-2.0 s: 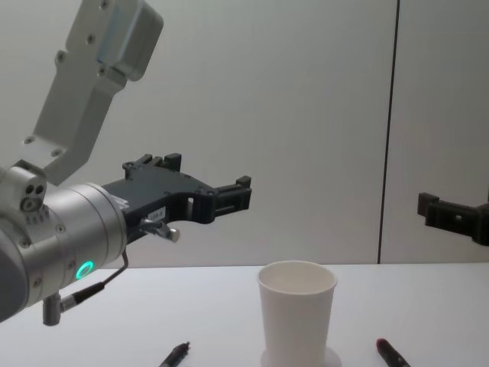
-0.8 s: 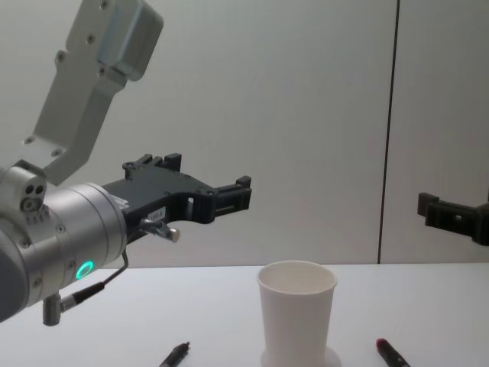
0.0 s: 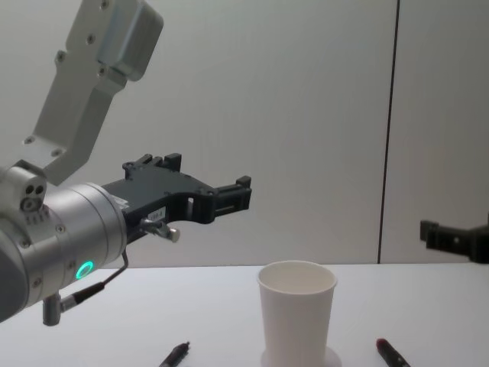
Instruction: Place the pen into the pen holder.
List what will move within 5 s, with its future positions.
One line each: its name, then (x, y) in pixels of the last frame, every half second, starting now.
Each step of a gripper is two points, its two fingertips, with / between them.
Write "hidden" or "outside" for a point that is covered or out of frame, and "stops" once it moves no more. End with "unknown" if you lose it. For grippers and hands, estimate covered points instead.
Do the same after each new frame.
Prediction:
black marker with red ends: (400, 363) (400, 363) (400, 363) (400, 363) (399, 364) (397, 364) (393, 365) (391, 362) (400, 347) (401, 297) (390, 236)
right gripper: (426, 229)/(487, 222) (416, 281)/(482, 273) (393, 323)/(459, 313) (372, 353)/(441, 342) outside outside outside outside (390, 343)/(407, 337) (389, 287)/(405, 282) (380, 225)/(396, 220)

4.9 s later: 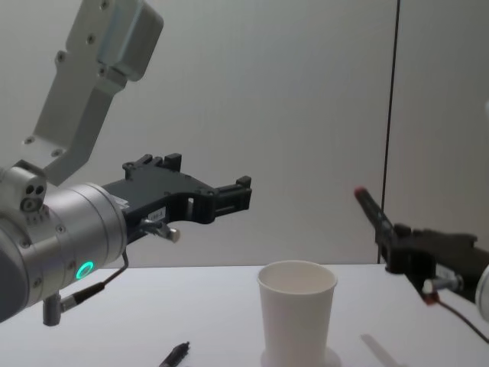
black marker with red ends: (396, 246) (367, 194) (330, 175) (304, 196) (288, 232) (277, 278) (277, 284) (294, 290) (287, 291) (296, 292) (292, 292)
right gripper: (385, 236)/(401, 230) (357, 185)/(374, 179) (322, 168)/(338, 161) (295, 190)/(312, 183) (275, 203)/(295, 195) (259, 210)/(286, 201) (251, 213)/(294, 197) (254, 203)/(308, 188) (293, 180)/(351, 175) (340, 172)/(403, 173) (384, 187)/(451, 187)

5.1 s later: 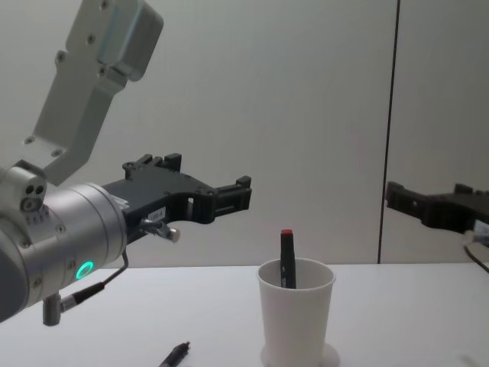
left gripper: (174, 159)/(244, 182) (174, 159)/(244, 182) (163, 178)/(232, 198) (144, 228)/(209, 240) (129, 275)/(193, 286) (116, 322)/(179, 332) outside outside outside outside outside
right gripper: (392, 190)/(461, 191) (413, 204)/(484, 205) (419, 209)/(487, 209) stops

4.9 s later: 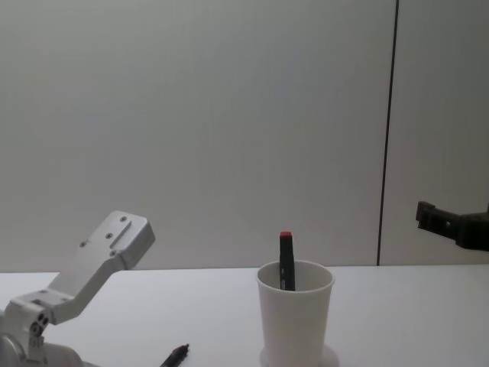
black ballpoint pen: (167, 365) (167, 365) (163, 348) (158, 332) (162, 292) (180, 232) (218, 168) (258, 121) (286, 91) (293, 83) (295, 81)
left gripper: outside outside outside (143, 326)/(157, 331) (147, 294)/(162, 299) (164, 237)/(178, 242) (199, 176)/(213, 182) (234, 134)/(249, 140) (259, 108)/(274, 115) (265, 101)/(281, 108) (267, 99)/(282, 107)
right gripper: (422, 210)/(487, 211) (422, 210)/(487, 211) (422, 210)/(487, 211) (422, 210)/(487, 211) (422, 210)/(487, 211) (422, 210)/(487, 211) (422, 210)/(487, 211) (417, 205)/(486, 207) (413, 189)/(482, 193) (412, 155)/(476, 167) (408, 115)/(462, 141)

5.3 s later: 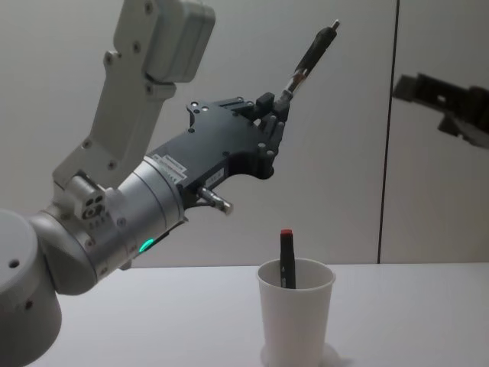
black ballpoint pen: (296, 80) (296, 80) (296, 80) (296, 80) (296, 80) (295, 80) (295, 80) (298, 77) (313, 73) (343, 69) (365, 71)
left gripper: (267, 99)/(283, 106) (267, 99)/(283, 106) (267, 99)/(283, 106) (267, 99)/(283, 106) (267, 99)/(283, 106) (267, 99)/(283, 106) (266, 97)/(286, 107) (257, 90)/(299, 113) (250, 86)/(308, 118) (246, 84)/(311, 120) (244, 83)/(313, 122)
right gripper: (399, 89)/(445, 125) (368, 47)/(410, 93) (348, 27)/(397, 76) (319, 22)/(374, 72) (296, 24)/(348, 69) (296, 33)/(328, 60) (309, 36)/(323, 46) (314, 29)/(327, 40) (328, 23)/(342, 33) (356, 18)/(370, 27) (376, 21)/(390, 27)

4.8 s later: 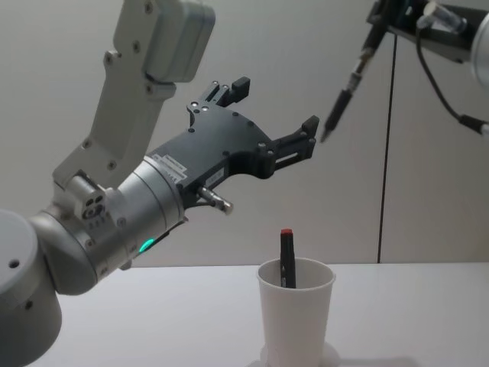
black ballpoint pen: (361, 66) (370, 79) (377, 92) (375, 110) (373, 128) (362, 151) (345, 179) (329, 242) (309, 301) (296, 311) (296, 311)
right gripper: (374, 15)/(387, 24) (379, 30)/(394, 31) (382, 45)/(398, 41) (379, 65)/(395, 60) (376, 84)/(392, 78) (365, 109)/(380, 103) (347, 138)/(362, 132) (327, 156)/(348, 151) (307, 167)/(342, 161) (293, 172)/(347, 165) (290, 173)/(351, 166)

